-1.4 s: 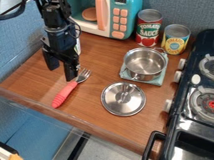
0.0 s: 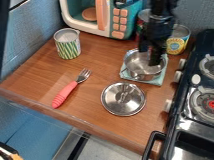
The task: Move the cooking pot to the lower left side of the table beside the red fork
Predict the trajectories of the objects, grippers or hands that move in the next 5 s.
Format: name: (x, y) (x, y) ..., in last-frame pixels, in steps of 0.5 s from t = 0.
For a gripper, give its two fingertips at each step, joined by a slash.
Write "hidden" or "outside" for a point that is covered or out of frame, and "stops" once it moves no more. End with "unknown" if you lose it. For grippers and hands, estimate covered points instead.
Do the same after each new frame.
silver cooking pot: (145, 64) (145, 64) (145, 64) (146, 61) (145, 60) (126, 57) (81, 63) (42, 69) (38, 70) (33, 71) (36, 72)
robot gripper: (143, 51)/(154, 64) (152, 58)/(165, 71) (151, 70)/(165, 83) (156, 73)/(161, 78) (154, 71)/(157, 74) (136, 68)/(139, 71) (94, 73)/(98, 76) (57, 79)/(61, 82) (51, 78)/(55, 81) (45, 77)/(50, 80) (49, 72)/(58, 76)

